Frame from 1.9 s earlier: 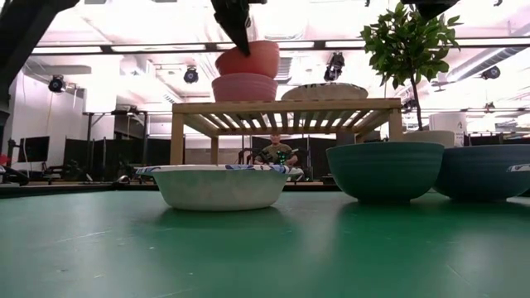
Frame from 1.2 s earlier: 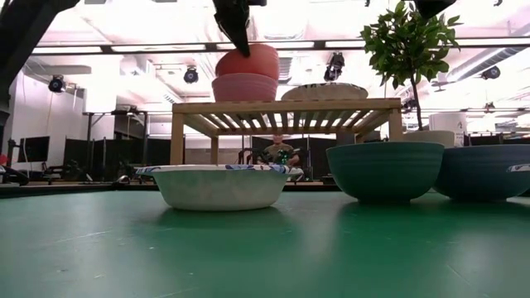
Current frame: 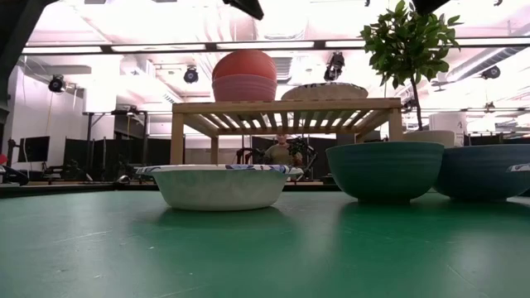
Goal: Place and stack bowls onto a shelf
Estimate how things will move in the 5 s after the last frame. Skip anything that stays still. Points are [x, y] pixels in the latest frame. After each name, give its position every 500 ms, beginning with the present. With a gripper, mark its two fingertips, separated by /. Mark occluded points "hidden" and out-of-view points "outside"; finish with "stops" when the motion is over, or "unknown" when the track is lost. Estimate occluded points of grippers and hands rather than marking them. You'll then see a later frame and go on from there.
coral red bowl: [244, 70] [244, 70] [244, 71] [243, 73] [243, 74] [243, 80] stops
robot's left gripper: [261, 17]/[261, 15] [263, 31]/[263, 31] [257, 37]/[257, 37] [252, 60]/[252, 60] [272, 41]/[272, 41] [276, 70]/[276, 70] [278, 33]/[278, 33] outside outside outside outside
robot's right gripper: outside outside outside outside outside outside outside outside outside outside [297, 29]/[298, 33]

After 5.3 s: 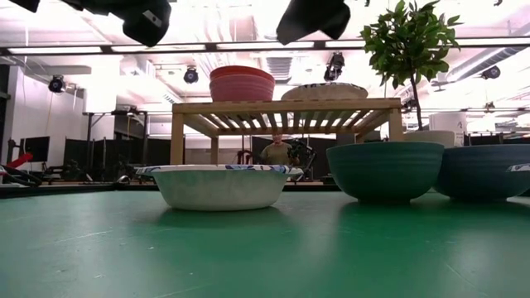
robot's right gripper: [273, 36]/[274, 40] [276, 36]/[276, 40] [293, 35]/[293, 40] [367, 55]/[363, 66] [477, 84]/[463, 90] [485, 112]/[476, 114] [528, 85]/[513, 99] outside/[520, 156] outside/[508, 169] outside/[516, 184] [528, 184]/[527, 184]

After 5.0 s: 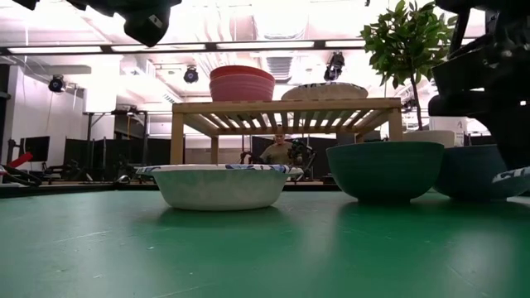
white paper bowl with patterned rim: [522, 179] [484, 156] [440, 36] [371, 2] [322, 21] [319, 75] [321, 87] [328, 89] stops
robot's left gripper: outside outside outside outside outside outside outside outside outside [207, 31]/[207, 31] [180, 34]/[179, 26]
robot's right gripper: [528, 184]/[527, 184] [432, 134]/[431, 134] [368, 53]/[368, 53] outside [330, 25]/[330, 25] [331, 73]/[331, 73] [330, 82]/[333, 83] [328, 54]/[333, 58] outside outside [406, 6]/[400, 12]

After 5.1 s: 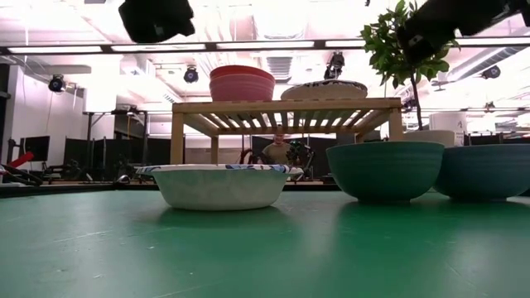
teal green bowl: [385, 171] [385, 171] [385, 171] [385, 171] [382, 171] [377, 171] [334, 27] [233, 22] [230, 59] [242, 68] [242, 67]
robot's left gripper: [188, 31]/[186, 20] [322, 33]/[329, 22] [361, 76]/[371, 70] [387, 116]/[397, 118] [391, 143]/[400, 147] [403, 140]/[404, 140] outside [241, 7]/[241, 7] [241, 46]/[241, 46] [253, 52]/[253, 52] [253, 36]/[256, 34]
robot's right gripper: [409, 15]/[403, 21] [434, 5]/[426, 11] outside outside outside outside outside outside outside stops

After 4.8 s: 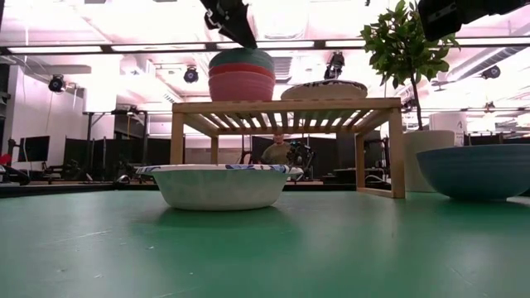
robot's left gripper: [252, 48]/[254, 47] [246, 12]/[248, 9] outside outside outside [189, 1]/outside [187, 10]/outside [194, 73]/[189, 58] [193, 143]/[185, 143] [196, 159]/[190, 162] [200, 194]/[192, 211]
robot's right gripper: outside outside outside outside [268, 6]/[270, 8] [245, 54]/[247, 55] [263, 19]/[264, 21] outside outside [392, 0]/[388, 6] [395, 2]/[390, 8]

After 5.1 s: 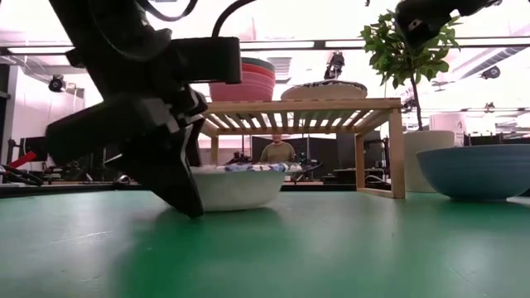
white paper bowl with patterned rim: [218, 186] [273, 67] [305, 39] [323, 30] [323, 49] [325, 65] [325, 70] stops
robot's left gripper: [199, 197]/[193, 209] [267, 54]/[267, 54] outside [334, 23]/[335, 23] [332, 32]/[334, 32] [330, 29]/[336, 30] [330, 17]/[339, 17] [354, 2]/outside [342, 35]/[345, 34] [346, 50]/[349, 50] [356, 30]/[358, 29]
robot's right gripper: outside/[396, 5] outside outside outside outside outside outside outside outside outside outside

